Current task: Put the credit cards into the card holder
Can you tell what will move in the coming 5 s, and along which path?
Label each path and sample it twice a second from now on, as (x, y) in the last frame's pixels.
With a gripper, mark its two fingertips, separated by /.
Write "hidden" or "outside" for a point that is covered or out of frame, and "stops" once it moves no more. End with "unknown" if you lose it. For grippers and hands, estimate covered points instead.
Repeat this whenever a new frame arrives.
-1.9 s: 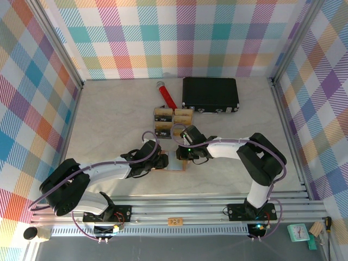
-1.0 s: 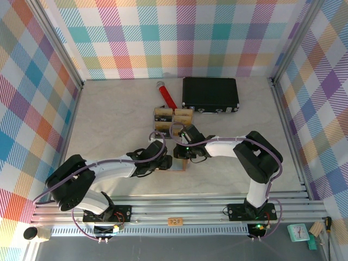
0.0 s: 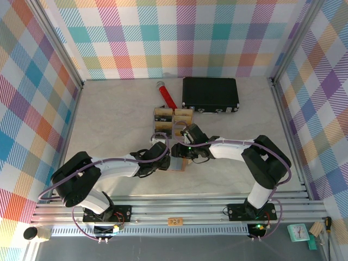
clear tiered card stand: (173, 123) (173, 123) (173, 123) (173, 123) (173, 123) (173, 123) (173, 123) (173, 123) (175, 123) (182, 122) (187, 122)
black VIP credit card: (163, 119) (163, 119) (163, 119) (163, 119) (163, 119) (163, 119) (163, 119) (163, 119) (163, 119) hidden (180, 117)
robot's left gripper: (159, 159)/(167, 160) (159, 159)/(167, 160) (152, 155)/(163, 156) (139, 151)/(152, 151) (142, 151)/(155, 151) (145, 156)/(159, 156) (135, 147)/(153, 142) (134, 137)/(149, 128) (146, 124)/(160, 117) (166, 124)/(180, 118) (161, 122)/(176, 116)
robot's right gripper: (173, 153)/(180, 154) (171, 155)/(178, 156) (166, 152)/(173, 153) (153, 150)/(160, 151) (155, 150)/(163, 151) (173, 152)/(181, 152) (178, 126)/(192, 121) (177, 126)/(186, 120) (197, 129)/(208, 126) (198, 130)/(209, 129) (190, 123)/(199, 121)

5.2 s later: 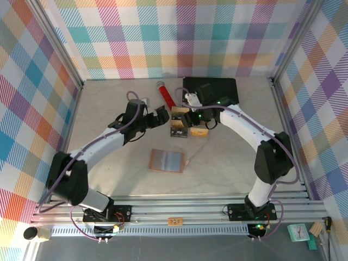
black VIP credit card: (180, 117) (190, 126) (194, 129) (197, 129) (198, 128) (198, 128) (197, 125) (196, 128) (194, 136) (192, 143) (188, 148)
robot's left gripper: (150, 121)/(166, 115) (135, 135)/(152, 130) (133, 137)/(150, 131) (133, 138)/(151, 133) (134, 141)/(151, 135) (135, 142)/(152, 137) (137, 142)/(154, 137) (143, 148)/(160, 144) (147, 158)/(164, 155) (155, 163)/(173, 161) (150, 157)/(169, 155)
robot's right gripper: (184, 122)/(193, 118) (191, 129)/(198, 122) (194, 130)/(200, 124) (197, 131)/(201, 127) (198, 128)/(200, 126) (199, 127)/(199, 127) (195, 123)/(195, 123) (194, 125)/(194, 125) (195, 142)/(195, 142) (196, 140)/(196, 140) (193, 145)/(193, 145)

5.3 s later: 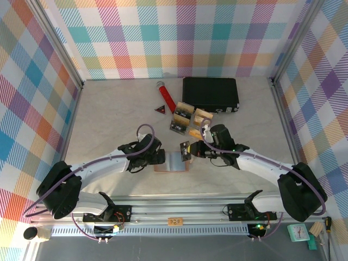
black VIP credit card: (185, 151) (178, 156) (177, 155) (176, 155) (175, 155) (175, 156) (174, 157) stops
robot's left gripper: (141, 157)/(160, 156) (138, 161)/(157, 160) (136, 163)/(156, 162) (137, 160)/(157, 160) (136, 164)/(155, 163) (135, 164)/(154, 164) (135, 164)/(154, 164) (135, 165)/(154, 164) (135, 164)/(154, 164) (137, 162)/(156, 162) (137, 165)/(156, 165)
robot's right gripper: (188, 150)/(188, 150) (182, 154)/(182, 154) (180, 154)/(180, 154) (179, 154)/(179, 154) (178, 154)/(178, 154) (178, 155)/(178, 155) (177, 156)/(177, 156) stops

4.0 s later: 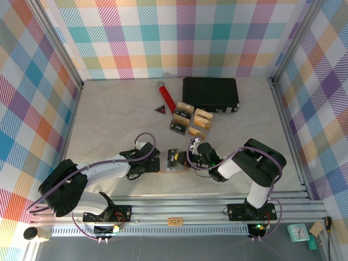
robot's left gripper: (135, 164)/(154, 164) (137, 162)/(156, 162) (137, 165)/(156, 165) (138, 165)/(157, 165) (138, 165)/(157, 165) (138, 164)/(157, 165) (138, 165)/(157, 165) (132, 160)/(151, 158) (128, 163)/(148, 161) (131, 161)/(151, 162) (132, 161)/(151, 162)
robot's right gripper: (175, 157)/(175, 157) (176, 158)/(176, 158) (176, 158)/(176, 158) (176, 159)/(176, 159) (176, 160)/(177, 160) (176, 160)/(176, 160) (172, 159)/(175, 160) (170, 155)/(180, 159) (176, 155)/(186, 156) (185, 157)/(185, 157) (181, 157)/(181, 157)

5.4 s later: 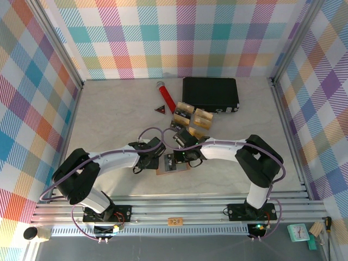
robot's right gripper: (177, 159)/(177, 159) (173, 160)/(173, 159) (181, 160)/(181, 160) (181, 158)/(181, 158) (176, 160)/(177, 160) (173, 161)/(173, 161) (169, 161)/(170, 161) (175, 161)/(176, 161) (178, 162)/(178, 162) (173, 159)/(174, 159) (172, 160)/(173, 160)

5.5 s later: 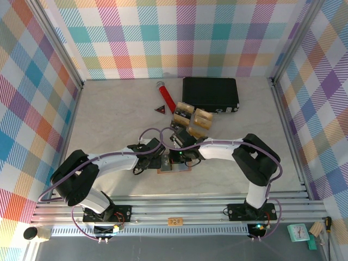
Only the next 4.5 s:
robot's left gripper: (136, 160)/(155, 161) (134, 158)/(154, 158) (146, 158)/(165, 158) (152, 159)/(171, 160) (154, 160)/(173, 162) (156, 161)/(175, 163) (155, 162)/(174, 163) (155, 162)/(173, 163) (152, 159)/(171, 161) (151, 158)/(170, 161)
robot's right gripper: (170, 160)/(170, 160) (183, 150)/(185, 150) (183, 154)/(184, 154) (182, 156)/(183, 156) (180, 156)/(181, 156) (180, 156)/(180, 156) (178, 153)/(183, 153) (178, 155)/(183, 155) stops

